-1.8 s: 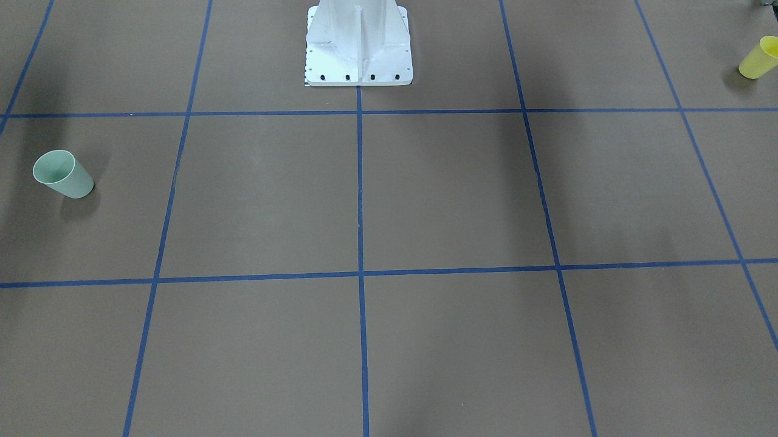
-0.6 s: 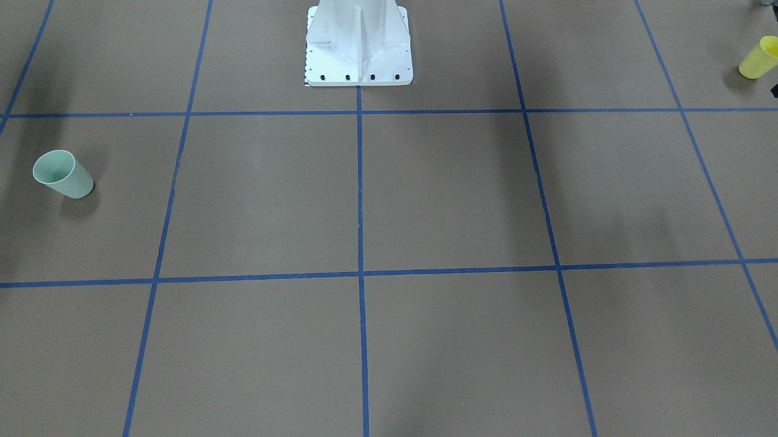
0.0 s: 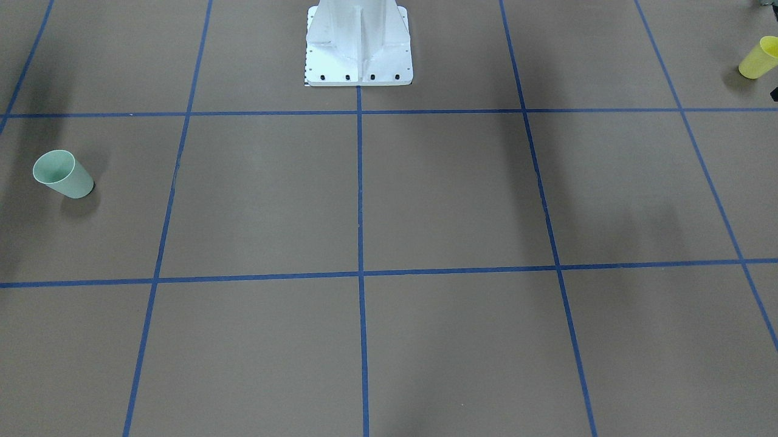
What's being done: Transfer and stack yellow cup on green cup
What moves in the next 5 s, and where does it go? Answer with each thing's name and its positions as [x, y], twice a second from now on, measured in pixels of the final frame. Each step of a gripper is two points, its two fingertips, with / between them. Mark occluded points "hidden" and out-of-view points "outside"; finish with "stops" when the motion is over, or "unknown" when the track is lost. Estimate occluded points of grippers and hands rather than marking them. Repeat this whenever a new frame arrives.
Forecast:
robot's left gripper: outside/[774, 101] outside/[776, 105] outside/[772, 126] outside/[768, 151] outside outside [767, 71]/outside [757, 74]/[777, 102] [744, 60]/[767, 85] [753, 52]/[777, 76] [757, 51]/outside

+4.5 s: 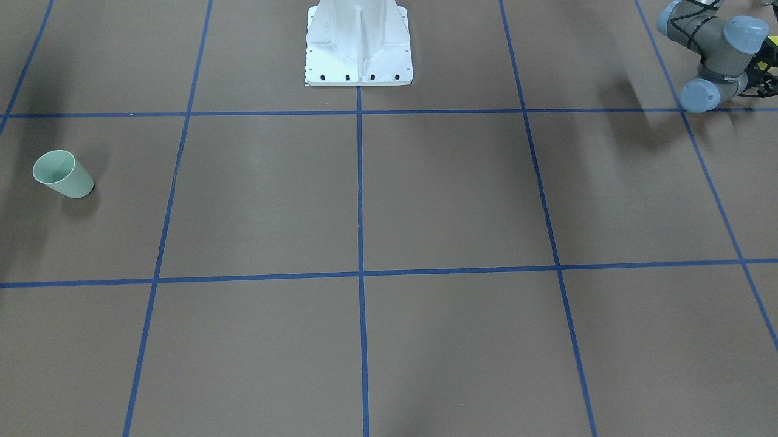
yellow cup: [760, 57] [760, 57] [760, 57] [760, 57] hidden hidden hidden hidden hidden [669, 246] [502, 250]
robot's left gripper: [754, 51]/[777, 76] [758, 51]/outside [757, 48]/outside [762, 48]/outside [773, 43]/outside outside outside outside outside [645, 252]/[621, 275] [480, 274]/[447, 282]
robot's right gripper: outside outside outside outside outside outside outside outside outside outside [2, 200]/outside

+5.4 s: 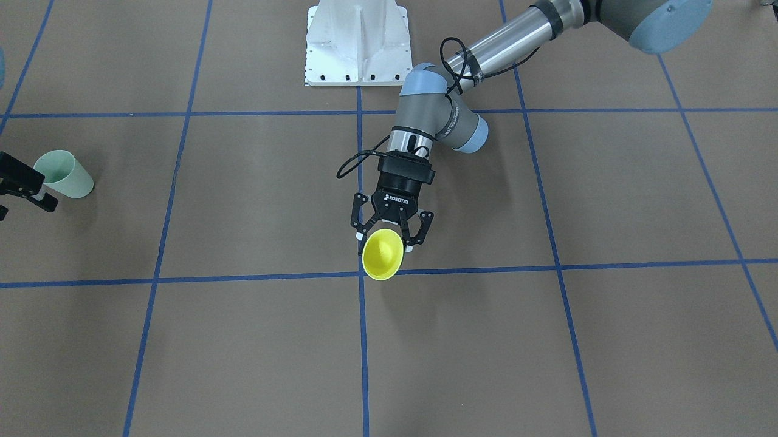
yellow cup: [383, 252] [359, 231] [336, 209] [323, 194] [319, 185] [316, 180] [315, 178] [314, 176] [314, 175] [314, 172] [250, 179]
robot's left gripper: [402, 266]/[368, 258] [353, 245]/[322, 227] [340, 226]/[314, 205] [343, 215]/[318, 193] [333, 201]/[310, 180] [330, 196]/[307, 175] [329, 196]/[306, 175] [328, 194]/[304, 173] [329, 194]/[306, 173] [329, 193]/[305, 173] [334, 190]/[302, 162]
robot's right gripper: [48, 212]/[1, 220] [136, 213]/[86, 229] [240, 192]/[191, 215] [300, 171]/[252, 190] [318, 179]/[272, 194] [321, 187]/[277, 200] [320, 180]/[277, 195] [319, 178]/[281, 192] [314, 181]/[291, 190] [305, 185]/[302, 186] [267, 196]/[264, 197]

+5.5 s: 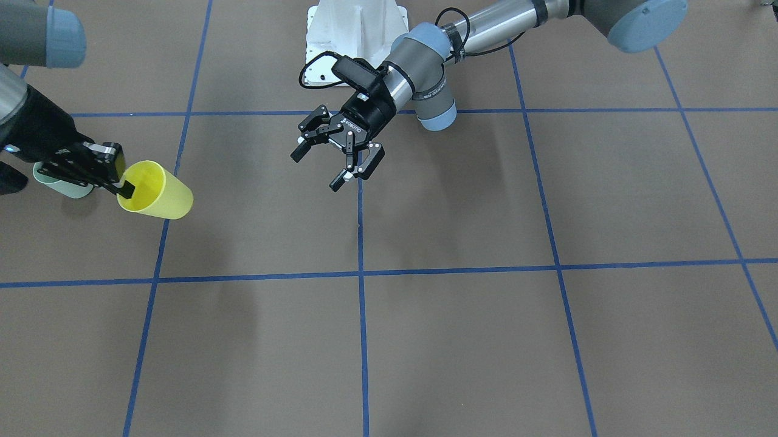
yellow cup: [156, 191] [99, 171] [42, 152] [33, 151] [35, 154] [38, 157] [45, 161] [53, 166] stops
robot's left gripper: [334, 190]/[299, 163] [397, 256]/[352, 239] [436, 292]/[390, 279] [438, 293]/[391, 280] [437, 292]/[391, 279] [436, 292]/[390, 279] [441, 294]/[394, 282] [547, 338]/[493, 331] [692, 320]/[636, 317] outside outside
robot's right gripper: [140, 200]/[138, 200] [39, 160]/[37, 160] [5, 145]/[3, 145] [7, 159]/[5, 159] [10, 158]/[8, 158] [16, 158]/[14, 158] [23, 163]/[8, 162] [6, 170]/outside outside outside outside

